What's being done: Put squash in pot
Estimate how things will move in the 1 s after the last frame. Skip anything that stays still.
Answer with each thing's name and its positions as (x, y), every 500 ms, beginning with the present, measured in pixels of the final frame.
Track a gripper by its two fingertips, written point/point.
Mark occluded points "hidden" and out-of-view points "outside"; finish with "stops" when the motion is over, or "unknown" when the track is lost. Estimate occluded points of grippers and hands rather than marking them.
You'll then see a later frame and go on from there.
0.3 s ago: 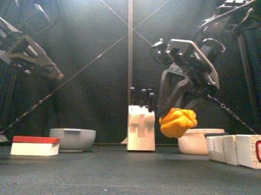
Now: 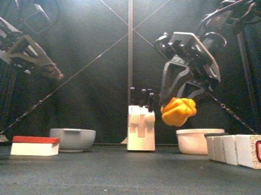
yellow squash: (178, 112) (197, 112) hidden
right gripper: (162, 107)/(176, 107) (186, 108)/(199, 110) (188, 114)/(204, 121)

